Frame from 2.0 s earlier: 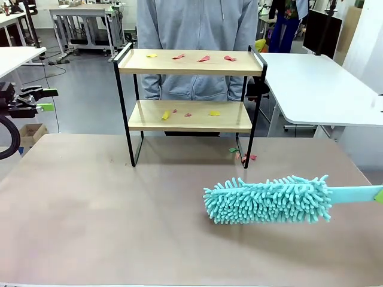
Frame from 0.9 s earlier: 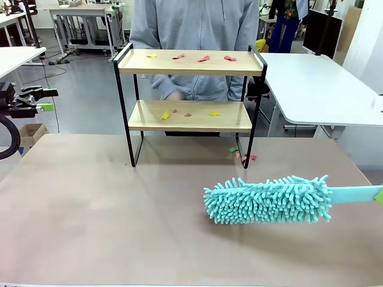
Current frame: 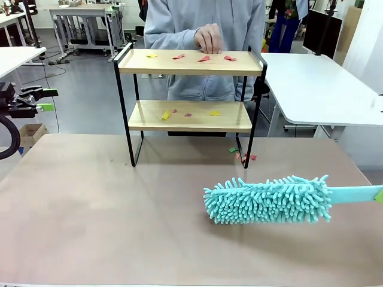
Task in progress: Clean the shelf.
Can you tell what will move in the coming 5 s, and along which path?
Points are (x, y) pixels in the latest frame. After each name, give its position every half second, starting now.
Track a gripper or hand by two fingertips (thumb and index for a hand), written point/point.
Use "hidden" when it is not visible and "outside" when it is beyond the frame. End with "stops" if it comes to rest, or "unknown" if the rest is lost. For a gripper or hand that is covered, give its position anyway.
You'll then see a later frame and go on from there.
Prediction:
turquoise microfiber duster: (290, 200) (290, 200) (289, 196) (267, 146) (227, 72) (188, 17) (175, 14) (158, 8) (143, 8) (133, 18) (129, 30)
robot's right gripper: (381, 200)/(382, 203) (381, 200)/(382, 203) (381, 200)/(382, 203) (369, 157)/(370, 159) (301, 68)/(300, 67) (229, 17)/(224, 14) (217, 14)/(212, 11) (214, 12)/(208, 9) (161, 2)/outside (135, 22)/(129, 21) (127, 27)/(120, 26)

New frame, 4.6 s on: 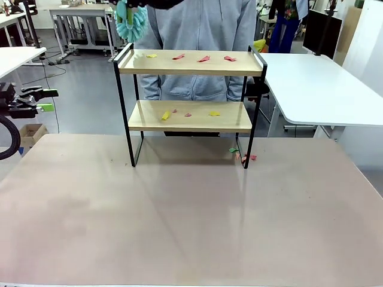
turquoise microfiber duster: (131, 20) (129, 32) (128, 43) (129, 46) (143, 47) (175, 53) (209, 56) (232, 55) (256, 55) (275, 41) (294, 28)
yellow paper scrap: (152, 56) (152, 56) (152, 56) (152, 56) (160, 56) hidden hidden hidden hidden hidden (254, 63)
red paper scrap: (178, 57) (178, 57) (178, 57) (178, 57) (178, 57) (188, 57) hidden hidden hidden hidden (221, 139)
red paper scrap: (204, 59) (204, 59) (204, 59) (204, 59) (204, 59) (204, 59) (222, 82) (240, 120) (258, 158) stops
red paper scrap: (230, 58) (230, 58) (230, 58) (230, 58) (230, 58) (230, 58) (244, 80) (268, 116) (293, 152) stops
robot's right gripper: (131, 22)/(125, 21) (126, 30)/(120, 29) (124, 47)/(118, 47) (124, 51)/(118, 50) (139, 50)/(133, 50) (174, 64)/(168, 64) (229, 80)/(223, 79) (272, 78)/(266, 77) (269, 74)/(263, 72) (288, 53)/(281, 51) (330, 39)/(323, 37)

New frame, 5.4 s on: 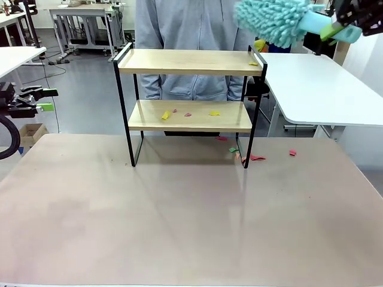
turquoise microfiber duster: (291, 23) (255, 53) (232, 138) (242, 182) (250, 217) stops
hand on the right: outside outside outside outside outside outside outside (190, 89)/(193, 96) (184, 99)/(184, 104) (184, 103)/(183, 107) (184, 103)/(184, 107)
robot's right gripper: (325, 41)/(320, 38) (318, 73)/(316, 70) (321, 153)/(321, 154) (345, 197)/(346, 201) (334, 209)/(335, 213) stops

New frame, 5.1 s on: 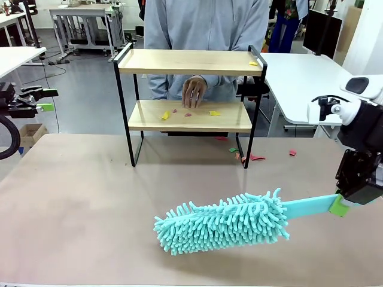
turquoise microfiber duster: (250, 220) (218, 178) (187, 137) (177, 118) (175, 118) (160, 110) (148, 104) (145, 102) (142, 102) (143, 104) (144, 107)
hand on the right: (184, 103)/(184, 107) (186, 85)/(188, 90) (230, 102)/(233, 108) outside outside outside outside outside outside outside outside
robot's right gripper: (336, 210)/(337, 214) (294, 182)/(293, 185) (241, 158)/(236, 160) (214, 142)/(209, 143) (212, 144)/(207, 145) (185, 136)/(180, 136) (166, 127)/(160, 127) (159, 122)/(154, 122) (147, 123)/(142, 123) (142, 126)/(137, 125) (143, 131)/(138, 131)

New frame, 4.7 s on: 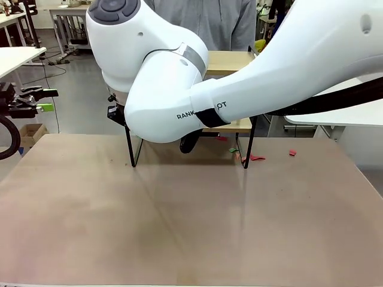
turquoise microfiber duster: (144, 105) (144, 108) (161, 108) (191, 107) (225, 108) (236, 107) (224, 107) (208, 108) (194, 115) (214, 153) (254, 180)
robot's right gripper: (143, 129)/(138, 128) (143, 131)/(138, 131) (157, 130)/(153, 130) (195, 130)/(191, 129) (238, 132)/(233, 131) (249, 129)/(244, 128) (242, 126)/(237, 125) (238, 124)/(234, 123) (237, 128)/(233, 128) (273, 156)/(271, 157) (338, 179)/(337, 180)

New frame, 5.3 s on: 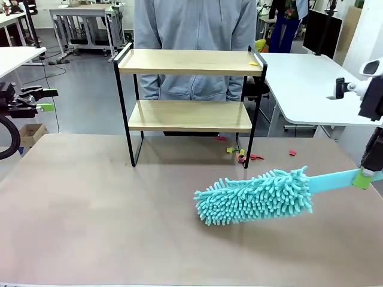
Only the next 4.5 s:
turquoise microfiber duster: (280, 194) (278, 196) (278, 196) (270, 176) (263, 156) (243, 140) (229, 139) (227, 143) stops
robot's left gripper: (53, 108)/(58, 94) (53, 108)/(58, 94) (53, 108)/(58, 94) (53, 108)/(58, 94) (61, 114)/(66, 99) (71, 140)/(73, 125) (74, 137)/(74, 126) (75, 138)/(75, 127) (93, 143)/(92, 131) (125, 142)/(125, 131)
robot's right gripper: (360, 185)/(360, 187) (358, 186)/(357, 187) (358, 186)/(357, 187) (357, 185)/(357, 187) (338, 155)/(339, 156) (316, 136)/(318, 138) (297, 135)/(299, 137) stops

